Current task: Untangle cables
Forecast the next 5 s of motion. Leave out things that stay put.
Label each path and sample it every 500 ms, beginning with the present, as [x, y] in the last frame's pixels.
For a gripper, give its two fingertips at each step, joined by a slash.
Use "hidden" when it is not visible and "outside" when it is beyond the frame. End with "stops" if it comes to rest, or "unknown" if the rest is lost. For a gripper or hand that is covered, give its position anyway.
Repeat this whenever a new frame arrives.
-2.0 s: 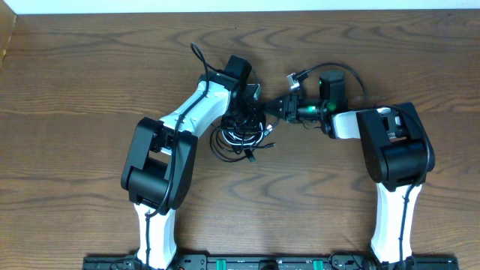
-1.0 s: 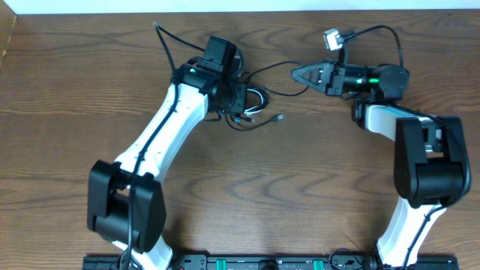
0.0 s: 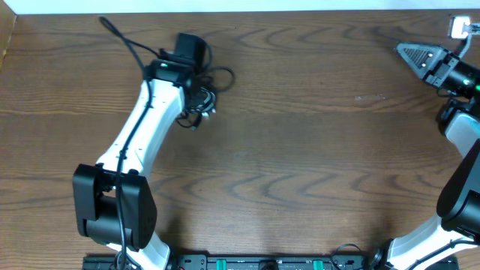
white cable: [204, 103] [199, 100] [228, 99] [215, 74] [240, 87] [265, 100] [263, 94] [291, 85] [313, 88] [336, 92] [327, 93]
long black cable: [205, 96] [201, 96] [206, 101] [211, 81] [235, 91] [259, 100] [265, 93] [293, 76] [314, 68] [335, 60] [327, 65]
short black cable: [199, 108] [196, 106] [223, 99] [216, 75] [239, 89] [263, 102] [262, 95] [288, 88] [314, 87] [339, 86] [329, 90]
robot's left gripper: [178, 100]/[179, 100] [200, 98]/[201, 97] [200, 13]/[202, 12] [212, 28]/[214, 28] [244, 33]/[245, 33] [262, 44]/[263, 43] [238, 61]/[246, 59] [219, 81]/[232, 79] [230, 101]/[249, 97] [231, 97]/[251, 91] [262, 98]/[281, 96]
robot's right gripper: [399, 46]/[399, 46] [382, 55]/[380, 53] [348, 60]/[345, 66] [317, 73]/[324, 77] [305, 73]/[314, 78] [266, 84]/[277, 91] [271, 70]/[271, 70] [304, 39]/[304, 39] [339, 6]/[339, 6] outside outside

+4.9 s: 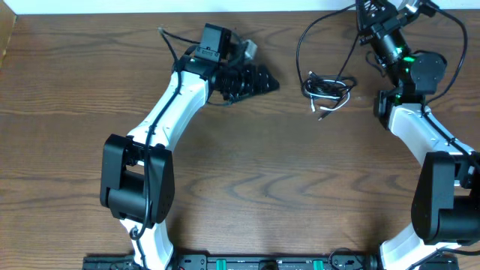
white cable: [328, 93] [327, 94] [325, 95] [327, 93] [322, 94] [320, 96] [318, 99] stops
long black cable: [327, 65] [325, 66] [324, 67] [323, 65] [317, 69] [311, 81] [307, 85] [304, 87] [303, 90] [302, 94] [303, 95]
short black cable: [329, 89] [328, 90] [327, 92] [327, 90] [323, 94] [321, 99] [319, 101] stops
robot's left gripper: [260, 92]/[280, 87] [280, 98]/[297, 104] [284, 84]/[305, 87] [292, 66]/[293, 67] [279, 51]/[281, 51] [266, 60]/[267, 60] [268, 69]/[270, 69] [251, 75]/[252, 75] [213, 85]/[237, 83] [244, 102]/[268, 98] [295, 114]/[318, 109]
robot's right gripper: outside outside outside [337, 10]/[337, 10] [331, 14]/[331, 18] [312, 43]/[319, 54] [303, 64]/[313, 68] [305, 78]/[322, 87] [311, 83]/[337, 88] [324, 90]/[352, 94] [333, 92]/[363, 97]

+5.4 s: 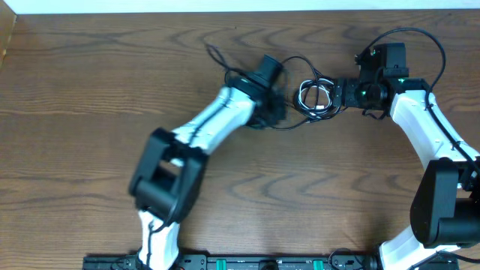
white cable: [316, 97] [316, 98] [316, 98] [318, 100] [316, 100] [317, 100] [307, 106] [242, 131] [249, 119] [251, 119] [246, 119]
long black cable: [304, 96] [301, 95] [301, 95] [303, 94] [302, 97] [304, 97] [295, 101] [237, 106] [243, 99] stops
short black cable: [317, 100] [317, 101] [317, 101] [319, 103] [317, 105] [318, 105] [306, 108] [240, 131] [248, 120] [248, 120] [244, 123]
robot's left gripper: [276, 119]/[277, 119] [260, 95]/[280, 90] [296, 105]/[315, 99] [294, 116]/[306, 112] [287, 111]/[291, 109] [290, 110]/[294, 109] [268, 101]/[269, 101] [233, 62]/[235, 62] [236, 43]/[237, 43] [234, 43]/[235, 42] [234, 50]/[235, 49]
robot's right gripper: [331, 93]/[361, 96] [330, 91]/[362, 94] [330, 91]/[363, 94] [330, 92]/[363, 94] [330, 93]/[363, 95] [330, 93]/[363, 95] [331, 94]/[359, 96] [322, 95]/[346, 97] [281, 95]/[297, 95] [261, 99]/[273, 92] [236, 101]/[248, 90]

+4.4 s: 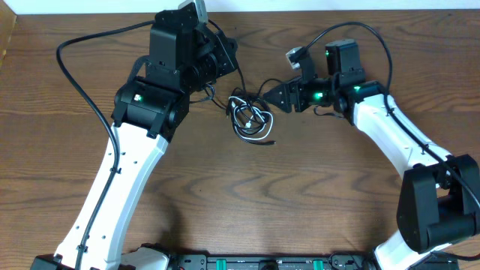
white cable: [251, 119] [247, 119] [243, 120] [255, 109] [255, 111] [255, 112] [266, 111] [249, 109] [212, 107] [197, 107] [205, 104]
long black cable: [244, 100] [241, 100] [239, 101] [256, 88] [272, 92] [274, 92] [278, 92] [268, 93] [247, 111] [239, 117] [244, 116]
short black cable: [249, 120] [244, 123] [240, 126] [248, 113] [249, 117] [249, 117] [258, 115] [235, 118] [201, 118] [190, 117] [198, 114]
robot's left gripper: [234, 42]/[235, 42] [234, 49]/[235, 49] [222, 42]/[223, 41] [211, 77]/[231, 65] [232, 106]/[255, 91] [243, 104]/[267, 88] [267, 106]/[270, 104] [234, 117]/[235, 117] [185, 122]/[186, 121] [172, 121]/[173, 120] [184, 117]/[185, 116]
robot's right gripper: [264, 97]/[277, 91] [237, 101]/[250, 89] [236, 88]/[236, 88] [258, 49]/[258, 49] [266, 52]/[266, 52] [268, 50]/[268, 50] [268, 53]/[268, 53] [296, 45]/[296, 45] [406, 30]/[406, 30] [384, 53]/[393, 60] [276, 83]/[291, 81]

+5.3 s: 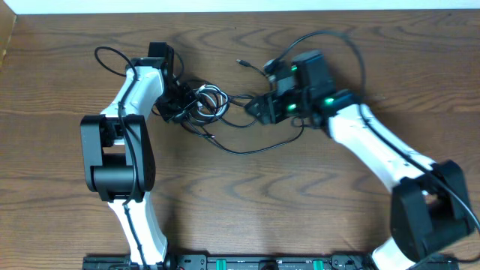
white cable: [210, 102] [207, 104] [205, 106] [205, 105] [205, 105] [205, 105] [210, 105] [218, 108] [228, 113] [236, 116] [244, 119]
long black cable: [246, 116] [245, 116] [245, 115] [245, 115] [246, 114] [247, 113] [251, 111] [256, 111] [263, 111] [270, 111] [277, 111]
short black cable: [203, 113] [200, 115] [197, 116] [197, 116] [197, 116] [197, 116] [204, 118] [216, 122] [232, 126] [243, 126] [254, 127]
robot's left gripper: [189, 119]/[200, 111] [175, 117]/[198, 105] [161, 103]/[186, 92] [175, 104]/[190, 99] [180, 104]/[189, 101] [181, 103]/[189, 101] [179, 105]/[192, 100] [177, 105]/[194, 99] [184, 103]/[202, 95] [213, 101]/[235, 98] [208, 107]/[209, 107]
robot's right gripper: [244, 110]/[261, 104] [226, 121]/[242, 111] [211, 135]/[226, 121] [199, 141]/[215, 124] [195, 147]/[203, 136] [191, 150]/[197, 141] [198, 142]/[198, 142] [239, 141]/[239, 141] [262, 152]/[262, 152] [273, 163]/[273, 163] [299, 160]/[299, 160]

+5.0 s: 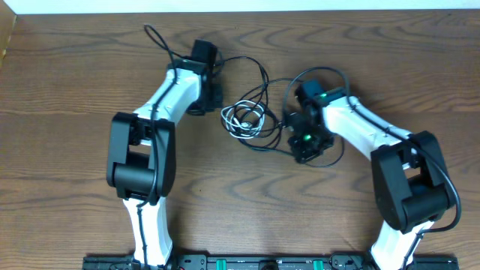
white cable: [244, 119] [257, 115] [259, 113] [240, 110] [208, 111] [195, 116] [195, 116] [195, 113] [195, 113] [198, 113] [200, 113]
long black cable: [277, 111] [290, 109] [291, 108] [276, 103] [265, 101] [271, 105] [277, 104] [279, 99] [276, 100] [290, 93] [304, 85]
short black cable: [254, 127] [271, 122] [272, 119] [251, 116] [216, 120] [200, 128] [202, 130] [205, 129] [205, 129] [210, 128] [214, 128]
robot's left gripper: [208, 107]/[209, 107] [201, 108]/[219, 103] [236, 114]/[254, 110] [230, 114]/[231, 114] [181, 114]/[182, 113] [174, 116]/[175, 115] [159, 118]/[160, 117] stops
robot's right gripper: [299, 160]/[299, 160] [319, 150]/[319, 150] [317, 146]/[317, 146] [329, 139]/[329, 139] [377, 118]/[377, 118] [405, 116]/[405, 116] [410, 97]/[419, 99] [303, 95]/[322, 92] [251, 121]/[282, 126] [269, 119]/[273, 121] [328, 108]/[328, 108]

